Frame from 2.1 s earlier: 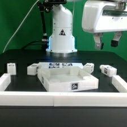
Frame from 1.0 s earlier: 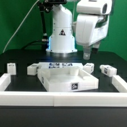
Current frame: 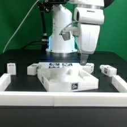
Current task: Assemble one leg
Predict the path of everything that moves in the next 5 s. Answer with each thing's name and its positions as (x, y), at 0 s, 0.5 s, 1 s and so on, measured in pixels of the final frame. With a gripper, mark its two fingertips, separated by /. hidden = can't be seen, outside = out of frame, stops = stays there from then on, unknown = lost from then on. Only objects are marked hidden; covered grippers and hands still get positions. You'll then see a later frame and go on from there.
white square tabletop: (67, 79) (67, 79) (67, 79) (67, 79) (68, 79) (70, 79) (70, 79) (70, 79) (70, 79) (69, 80) (69, 81)
gripper: (83, 64)/(80, 59) (81, 66)/(77, 61) (71, 69)/(65, 63) (67, 70)/(62, 64) (61, 75)/(57, 68) (60, 74)/(56, 68) (60, 74)/(54, 68) (59, 76)/(53, 69) (57, 77)/(52, 71) (55, 74)/(54, 73) (55, 74)/(54, 73)

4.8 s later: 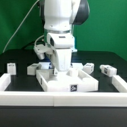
white square tabletop: (66, 81) (73, 82) (88, 85) (95, 87) stops
gripper: (55, 74)/(54, 73) (60, 75)/(60, 74) (78, 78)/(77, 77) (85, 79)/(84, 79) (86, 83)/(83, 76) (86, 83)/(83, 76) (93, 74)/(92, 68) (93, 71)/(98, 67) (93, 69)/(106, 67) (102, 68)/(117, 66) (102, 66)/(117, 64)

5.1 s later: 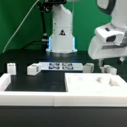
white table leg with tags: (109, 70) (109, 70) (109, 70) (109, 70) (109, 64) (107, 52) (107, 49) (109, 48) (111, 49) (114, 54) (116, 61)
gripper: (103, 66)/(118, 65) (103, 68)/(117, 66) (103, 72)/(117, 71) (107, 72)/(114, 72) (107, 71)/(113, 70) (105, 53)/(112, 53) (105, 48)/(113, 48) (108, 47)/(115, 47) (111, 41)/(119, 41) (113, 51)/(121, 51) (116, 60)/(124, 60)

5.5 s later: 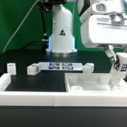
white square tabletop: (95, 87) (94, 86) (93, 86) (92, 86) (92, 86) (92, 86) (92, 86) (93, 86) (93, 86) (94, 85) (95, 85)
white table leg with tags: (119, 68) (118, 71) (117, 74) (117, 76) stops
gripper: (117, 62)/(125, 62) (118, 67)/(126, 67) (116, 71)/(124, 71) (113, 72)/(121, 71) (108, 72)/(126, 71) (109, 66)/outside (108, 71)/(126, 69) (110, 71)/outside (115, 70)/(123, 68) (113, 70)/(123, 69) (113, 69)/(124, 71)

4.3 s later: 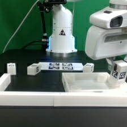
gripper: (114, 70)/(122, 68) (112, 70)/(123, 70) (115, 69)/(125, 71) (110, 67)/outside (110, 70)/outside (110, 72)/outside (113, 72)/(126, 68) (115, 71)/(123, 69) (112, 71)/(123, 71) (113, 70)/(123, 72) (114, 69)/(125, 73)

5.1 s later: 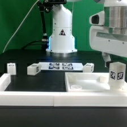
gripper: (111, 68)/outside (111, 69)/outside (109, 72)/outside (113, 73)/(125, 70) (113, 72)/(123, 71) (113, 72)/(124, 73) (113, 71)/(123, 74) (117, 71)/(123, 74) (111, 69)/outside (110, 71)/outside (108, 73)/outside

